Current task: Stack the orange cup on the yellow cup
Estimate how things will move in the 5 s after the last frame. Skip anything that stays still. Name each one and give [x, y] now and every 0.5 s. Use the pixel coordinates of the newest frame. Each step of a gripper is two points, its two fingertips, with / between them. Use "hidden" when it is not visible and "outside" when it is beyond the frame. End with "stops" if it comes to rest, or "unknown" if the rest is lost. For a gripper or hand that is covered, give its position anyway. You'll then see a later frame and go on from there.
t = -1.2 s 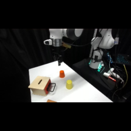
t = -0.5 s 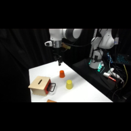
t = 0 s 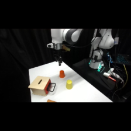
orange cup: [62, 74] [62, 74] [62, 74] [62, 74] [62, 74] [62, 74] [62, 74] [62, 74] [62, 70] [63, 67] [65, 70]
gripper: [57, 61]/[60, 65] [59, 63]/[61, 67] [60, 66]/[62, 69] [60, 68]/[63, 71] [61, 70]/[63, 74] [60, 71]/[62, 75] [59, 72]/[61, 75] [60, 72]/[62, 75] [60, 68]/[62, 71] [60, 65]/[63, 68] [62, 68]/[66, 71]

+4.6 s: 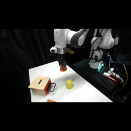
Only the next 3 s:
orange cup: [63, 67] [66, 70] [68, 74] [69, 77] [69, 80] [69, 82] [69, 84]
gripper: [60, 65]/[63, 69] [62, 68]/[67, 72] [64, 71]/[70, 75] [66, 75]/[71, 79] [66, 78]/[71, 82] [65, 80]/[70, 83] [64, 78]/[70, 83]

